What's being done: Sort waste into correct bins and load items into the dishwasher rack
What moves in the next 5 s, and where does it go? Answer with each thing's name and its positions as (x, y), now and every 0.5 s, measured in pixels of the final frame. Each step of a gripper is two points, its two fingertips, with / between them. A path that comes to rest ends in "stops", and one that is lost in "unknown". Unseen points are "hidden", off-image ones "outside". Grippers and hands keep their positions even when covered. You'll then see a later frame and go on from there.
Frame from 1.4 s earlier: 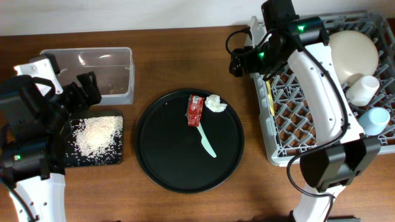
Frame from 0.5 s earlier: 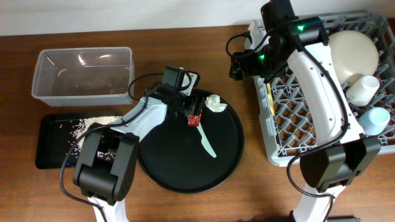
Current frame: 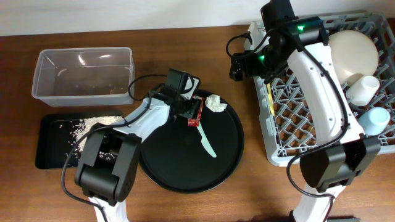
red wrapper: (196, 111) (193, 110) (190, 109) (188, 107) (159, 97) (131, 87) (114, 81) stops
mint green plastic knife: (204, 136) (206, 134) (209, 133) (211, 131) stops
robot's left gripper: (184, 101)/(200, 107) (191, 106)/(199, 110) (194, 104)/(194, 104) (188, 96)/(188, 96) (124, 67)/(124, 67) (93, 67)/(94, 67) (116, 70)/(131, 69) (209, 104)/(219, 113) (215, 104)/(224, 115) (217, 99)/(226, 109) (215, 102)/(215, 102)
robot's right gripper: (231, 76)/(259, 74) (231, 76)/(259, 75) (231, 76)/(260, 75) (231, 77)/(260, 75) (231, 76)/(260, 75) (231, 76)/(259, 75) (233, 72)/(263, 73) (267, 62)/(296, 73) stops

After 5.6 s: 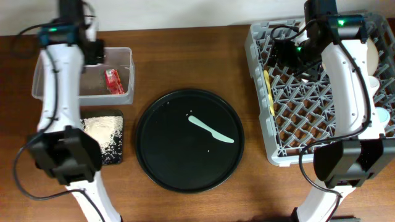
robot's left gripper: (94, 57)/(98, 57) (70, 62)/(102, 60) (43, 66)/(85, 61) (32, 63)/(77, 56) stops
robot's right gripper: (268, 65)/(297, 76) (261, 72)/(291, 77) (234, 119)/(255, 117) (225, 151)/(238, 146) (223, 146)/(236, 140) (224, 147)/(234, 143) (224, 149)/(232, 145) (211, 141)/(212, 140) (210, 161)/(222, 149) (216, 159)/(228, 148) (219, 157)/(223, 153)

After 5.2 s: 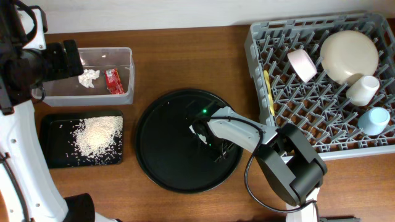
robot's right gripper: (220, 158)/(224, 154) (214, 159)/(223, 150) (216, 155)/(219, 152) (213, 146)/(216, 144) (212, 105)/(215, 104) (275, 74)/(279, 73) (265, 87)/(276, 85) (245, 81)/(266, 74) (229, 84)/(261, 60) (253, 95)/(289, 71) (288, 96)/(327, 86)

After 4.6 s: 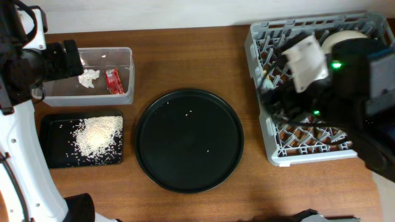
robot's left gripper: (32, 63)/(77, 56) (32, 63)/(77, 55) (32, 63)/(77, 56) (32, 63)/(77, 56) (32, 63)/(77, 56) (33, 45)/(81, 39) (61, 113)/(103, 106) (76, 140)/(114, 134) (90, 145)/(124, 141) stops
robot's right gripper: (260, 88)/(298, 66) (280, 112)/(316, 103) (269, 143)/(300, 134) (269, 139)/(301, 130) stops

